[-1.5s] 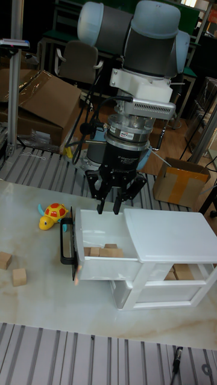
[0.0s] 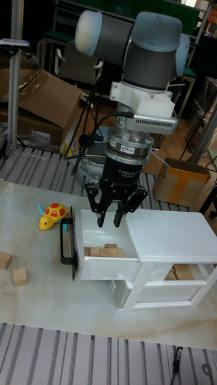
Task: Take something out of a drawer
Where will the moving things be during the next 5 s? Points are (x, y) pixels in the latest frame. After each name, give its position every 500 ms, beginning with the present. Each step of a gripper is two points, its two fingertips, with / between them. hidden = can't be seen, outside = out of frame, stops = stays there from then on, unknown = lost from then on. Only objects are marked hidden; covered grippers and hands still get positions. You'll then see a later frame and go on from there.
small wooden block: (95, 252) (95, 252) (95, 252) (95, 252) (95, 252) (95, 252) (95, 252) (96, 252) (98, 252) (100, 252) (102, 252)
black two-finger gripper: (100, 226)/(117, 227) (98, 228)/(114, 229) (95, 231)/(112, 231) (95, 236)/(113, 236) (94, 243)/(115, 244) (93, 250)/(117, 250) (93, 253)/(120, 253) (94, 254)/(118, 254) (95, 254)/(116, 255) (97, 254)/(115, 255) (100, 253)/(117, 254)

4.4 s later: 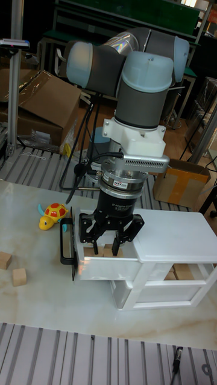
small wooden block: (99, 252) (102, 252) (104, 251) (104, 251) (104, 251) (104, 251) (104, 251) (104, 252) (104, 252) (104, 253) (102, 252)
black two-finger gripper: (96, 254)/(115, 255) (99, 253)/(117, 254) (102, 253)/(119, 253) (100, 250)/(114, 250) (98, 248)/(110, 247) (87, 246)/(120, 244) (90, 251)/(123, 249) (91, 255)/(123, 252) (89, 257)/(122, 254) (87, 258)/(120, 256) (94, 259)/(117, 256)

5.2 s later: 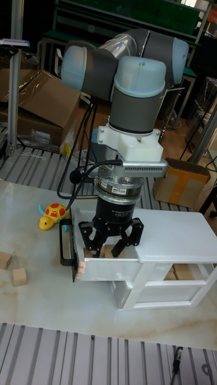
small wooden block: (101, 252) (100, 250) (100, 249) (100, 249) (100, 249) (100, 249) (99, 248) (99, 247) (102, 237) (106, 228) (88, 226)
black two-finger gripper: (97, 259)/(115, 256) (102, 253)/(108, 252) (100, 250)/(110, 248) (94, 247)/(117, 244) (90, 246)/(121, 243) (90, 249)/(116, 245) (91, 250)/(109, 247) (93, 248)/(104, 247) (96, 239)/(108, 238) (100, 230)/(112, 229) (82, 227)/(94, 226)

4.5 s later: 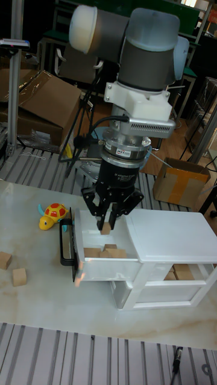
small wooden block: (106, 228) (88, 226) (70, 223) (51, 226) (36, 234) (31, 241) (26, 256) (22, 261) (19, 266) (18, 270) (20, 272)
black two-finger gripper: (100, 230)/(112, 229) (82, 227)/(94, 226) (64, 224)/(76, 223) (45, 227)/(57, 226) (30, 236)/(43, 235) (25, 243)/(38, 242) (19, 258)/(33, 257) (16, 264)/(29, 262) (13, 268)/(26, 267) (11, 272)/(24, 271) (14, 273)/(26, 273)

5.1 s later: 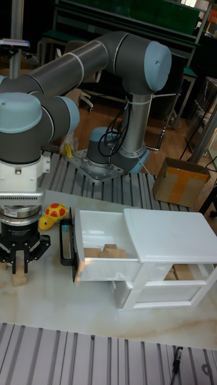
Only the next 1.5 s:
black two-finger gripper: (14, 273)/(26, 273) (14, 264)/(25, 263) (13, 255)/(23, 254) (13, 245)/(22, 244)

